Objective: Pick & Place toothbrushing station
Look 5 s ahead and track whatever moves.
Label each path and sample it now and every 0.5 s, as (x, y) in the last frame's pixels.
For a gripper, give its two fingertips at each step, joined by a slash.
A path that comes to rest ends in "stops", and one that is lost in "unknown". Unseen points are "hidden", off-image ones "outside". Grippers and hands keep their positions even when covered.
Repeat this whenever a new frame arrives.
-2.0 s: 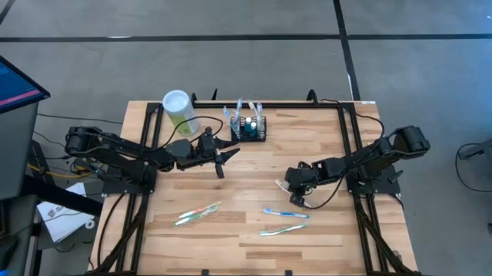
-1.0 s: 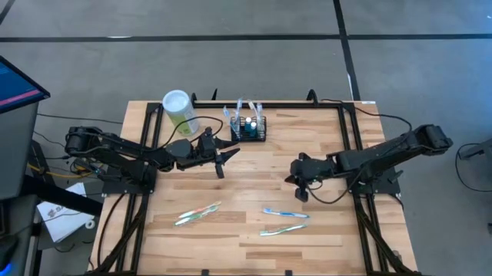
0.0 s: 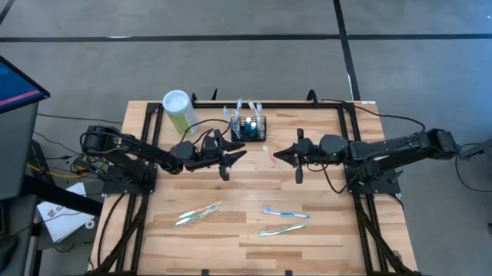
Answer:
peach and white toothbrush: (271, 156) (270, 156) (270, 155) (269, 154) (269, 154) (255, 143) (242, 131) (236, 125) stops
robot's left gripper: (245, 145)/(246, 151) (263, 142)/(264, 151) (267, 145)/(268, 153) (269, 147)/(270, 150) (269, 148)/(270, 149) (264, 137)/(264, 139) (244, 121)/(246, 123) (239, 113)/(241, 115) (238, 110)/(239, 112) (237, 110)/(238, 111) (234, 116)/(235, 117)

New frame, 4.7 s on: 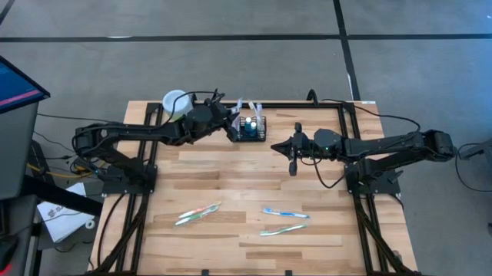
robot's left gripper: (237, 110)/(239, 112) (231, 116)/(233, 118) (231, 119)/(231, 119) (230, 115)/(232, 117) (228, 112)/(232, 116) (224, 119)/(229, 124) (225, 153)/(228, 159) (221, 179)/(223, 186) (217, 195)/(219, 202) (217, 198)/(218, 205) (218, 200)/(220, 205)

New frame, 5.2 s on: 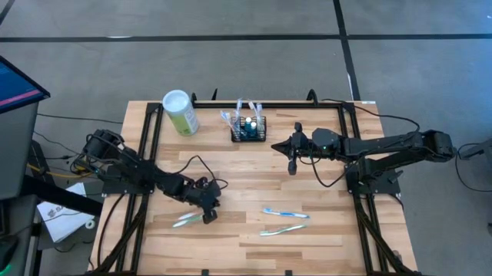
orange and white toothbrush: (200, 212) (203, 210) (212, 198) (222, 185) (229, 171) (236, 160) (242, 156) (251, 156) (251, 156) (255, 158) (257, 158)
robot's left gripper: (219, 203)/(219, 204) (222, 199)/(222, 199) (227, 187)/(227, 187) (235, 175)/(235, 175) (240, 162)/(240, 162) (242, 149)/(242, 149) (248, 146)/(248, 146) (257, 145)/(257, 146) (257, 146)/(257, 146) (260, 149)/(260, 149) (266, 149)/(266, 149)
robot's right gripper: (272, 146)/(272, 146) (272, 146)/(272, 146) (272, 147)/(272, 147) (272, 147)/(272, 147) (271, 149)/(271, 149) (270, 151)/(270, 151) (269, 157)/(269, 157) (265, 162)/(264, 159) (262, 160)/(261, 151) stops

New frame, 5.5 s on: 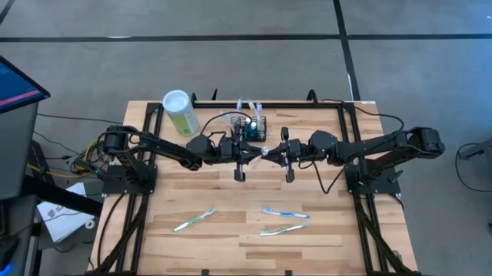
orange and white toothbrush: (258, 159) (259, 159) (261, 154) (264, 136) (263, 127) (263, 121) (261, 120) (261, 119) (260, 121) stops
robot's left gripper: (266, 150)/(266, 150) (266, 149)/(266, 150) (259, 140)/(260, 144) (247, 150)/(247, 154) stops
robot's right gripper: (261, 156)/(261, 156) (261, 157)/(261, 156) (262, 151)/(262, 151) (265, 134)/(265, 134) (267, 122)/(267, 122) (264, 115)/(264, 115) (263, 111)/(263, 111) (263, 114)/(263, 114) (262, 117)/(262, 117) (259, 121)/(259, 121) (259, 123)/(259, 123)

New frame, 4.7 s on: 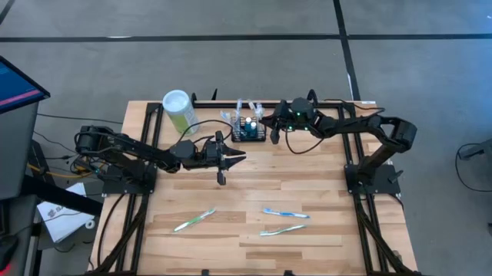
robot's right gripper: (259, 121)/(259, 121) (258, 123)/(258, 123) (258, 124)/(259, 122) (259, 122)/(259, 119) (261, 119)/(262, 117) (263, 124)/(264, 119) (262, 123)/(266, 114) (263, 123)/(266, 114) (268, 123)/(271, 114) (273, 150)/(273, 140) (279, 188)/(276, 179)

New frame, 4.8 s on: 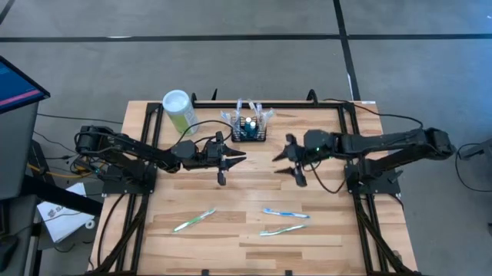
blue and white toothbrush: (286, 213) (286, 213) (286, 213) (286, 213) (286, 213) (285, 213) (284, 212) (280, 209) (273, 205) (266, 195) (264, 183)
robot's right gripper: (275, 172)/(273, 162) (283, 206)/(279, 196) (281, 214)/(278, 206) (278, 215)/(276, 208) (278, 215)/(276, 209) (277, 216)/(275, 210) (276, 213)/(276, 213) (268, 214)/(268, 214) (262, 211)/(262, 211) (258, 199)/(258, 199) (257, 188)/(257, 188)

